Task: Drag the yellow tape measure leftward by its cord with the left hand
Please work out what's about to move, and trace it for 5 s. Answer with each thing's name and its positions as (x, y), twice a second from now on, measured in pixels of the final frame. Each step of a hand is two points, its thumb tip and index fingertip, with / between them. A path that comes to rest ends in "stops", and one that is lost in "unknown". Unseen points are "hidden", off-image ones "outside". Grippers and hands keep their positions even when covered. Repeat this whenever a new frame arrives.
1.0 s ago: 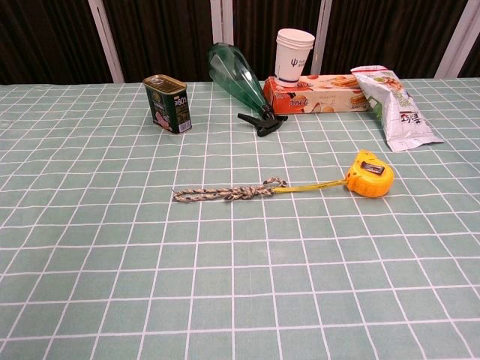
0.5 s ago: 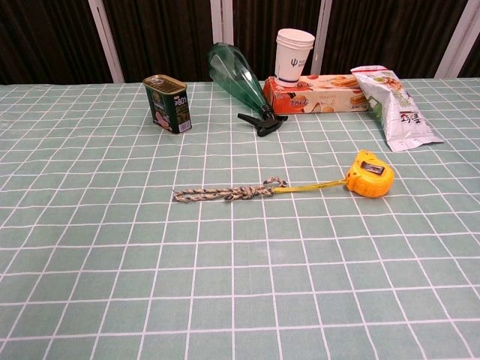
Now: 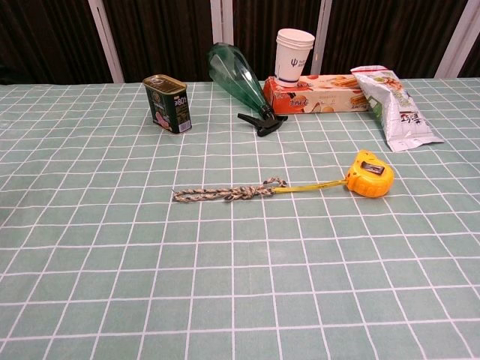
yellow tape measure: (369, 175) (369, 175) (369, 175) (369, 175) (369, 175) (369, 175) (369, 175) (369, 175) (349, 176) (275, 178) (177, 180)
braided cord: (231, 192) (231, 192) (231, 192) (231, 192) (231, 192) (231, 191) (231, 191) (235, 191) (211, 179) (134, 160) (66, 151)
left hand: outside (138, 168)/(173, 105) (181, 194)/(199, 175) (179, 200)/(191, 186) (175, 202)/(183, 191) (177, 204)/(185, 193) (180, 200)/(187, 192) (183, 194)/(187, 189) (154, 173)/(158, 168) (71, 149)/(73, 143) (0, 135)/(1, 129)

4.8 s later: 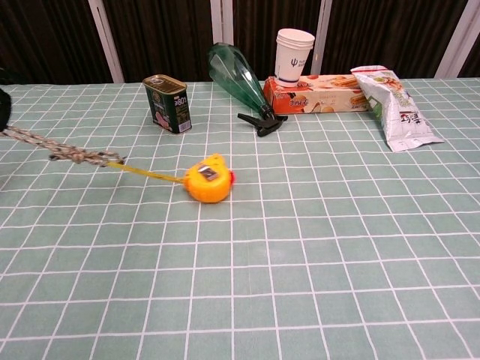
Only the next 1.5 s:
yellow tape measure: (209, 179) (129, 181) (65, 182) (65, 182)

